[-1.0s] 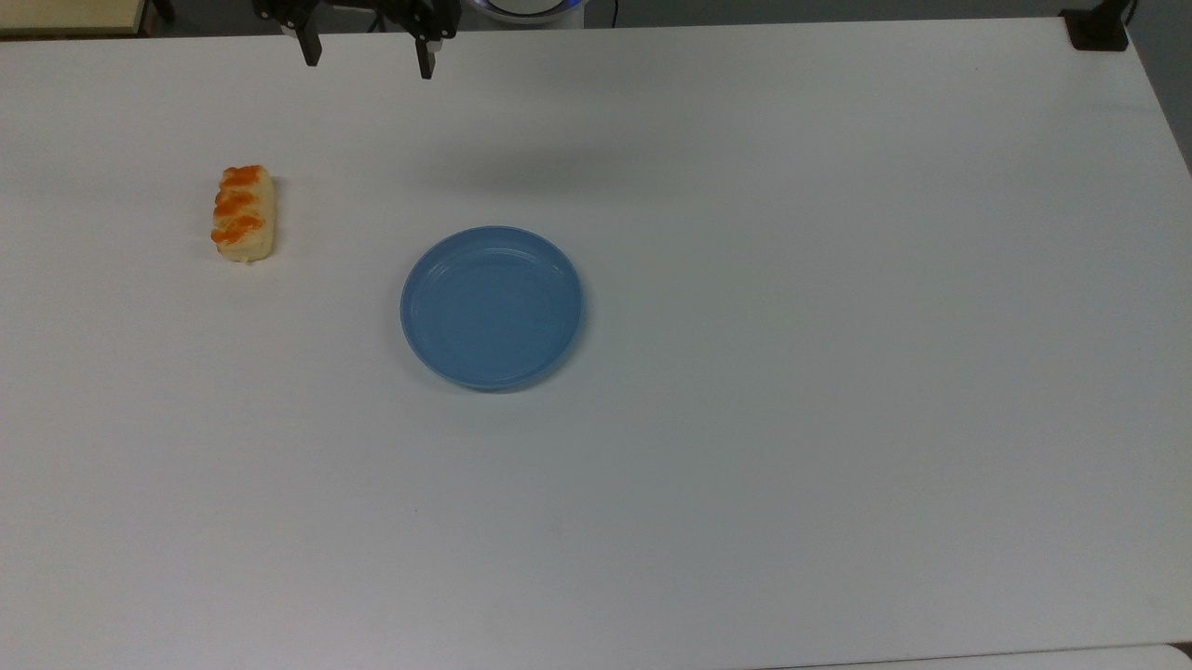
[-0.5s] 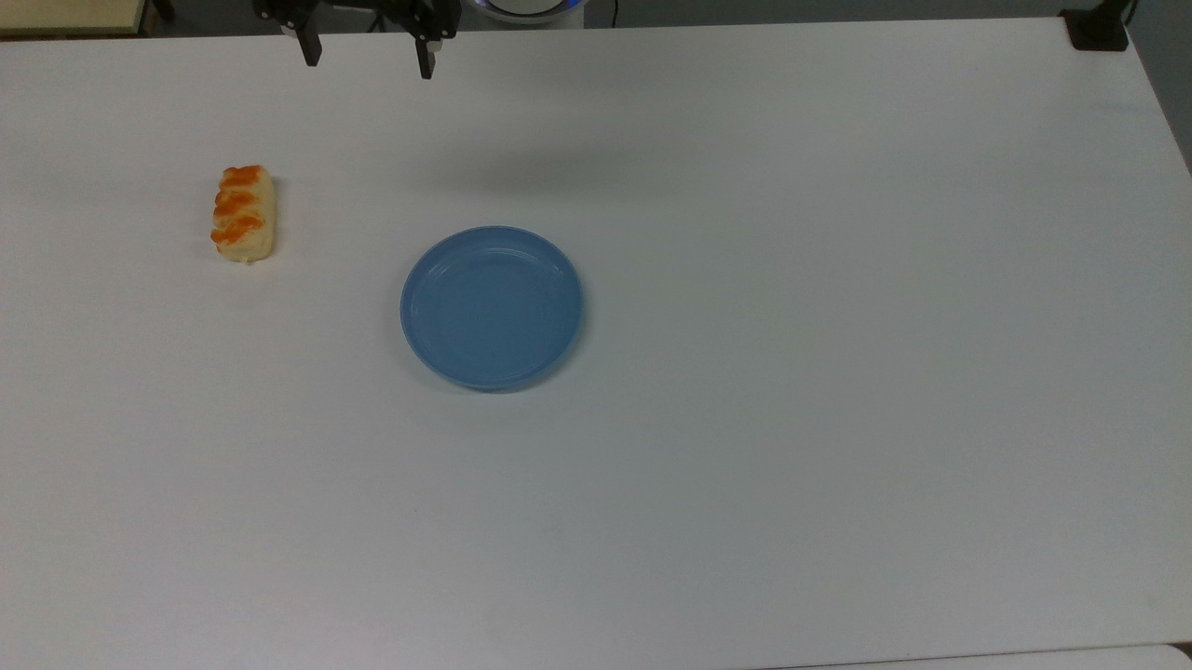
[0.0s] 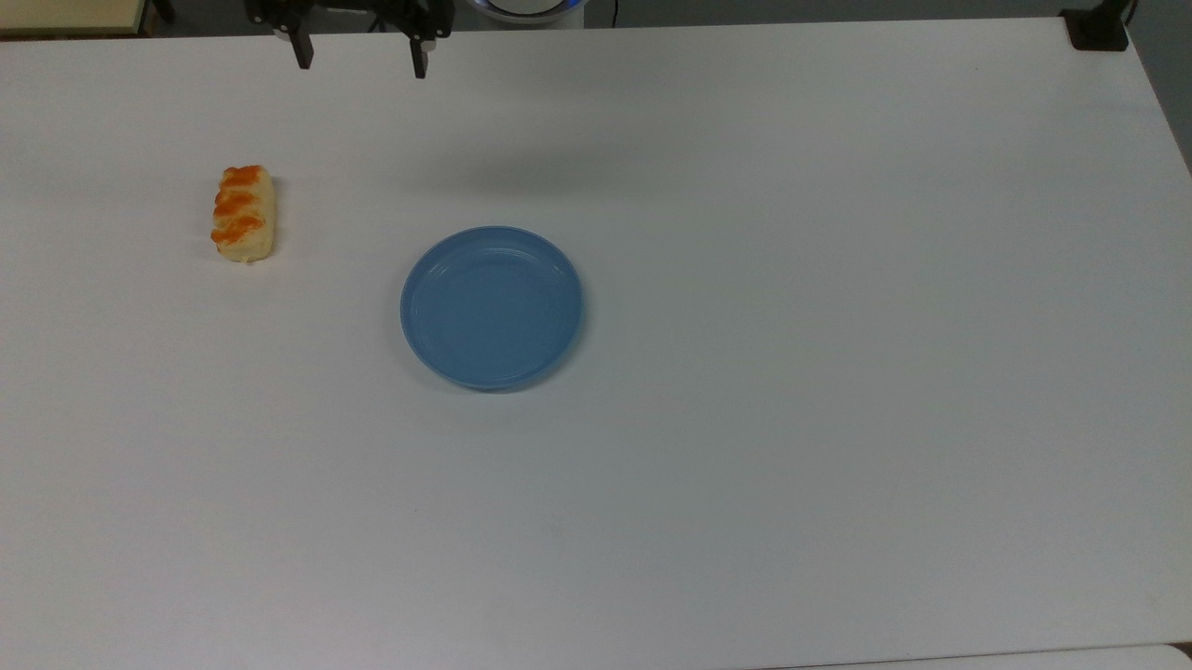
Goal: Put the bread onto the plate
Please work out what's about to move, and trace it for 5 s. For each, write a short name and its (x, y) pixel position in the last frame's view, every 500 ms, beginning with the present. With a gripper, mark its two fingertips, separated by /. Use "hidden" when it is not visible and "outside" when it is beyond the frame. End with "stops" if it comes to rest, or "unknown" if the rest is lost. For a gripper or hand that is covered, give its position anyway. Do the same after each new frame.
bread with orange topping: (244, 214) (244, 214) (244, 214) (244, 214) (244, 214) (249, 217) (283, 221) (399, 251) (485, 294) (503, 314) (503, 314)
gripper: (309, 56)/(414, 65) (263, 78)/(365, 89) (205, 141)/(296, 148) (207, 193)/(290, 202) (201, 207)/(271, 216) (216, 223)/(255, 228) (264, 227)/(283, 230) (391, 247)/(411, 252) (474, 297)/(493, 302) (474, 319)/(524, 330) (408, 240)/(495, 265)

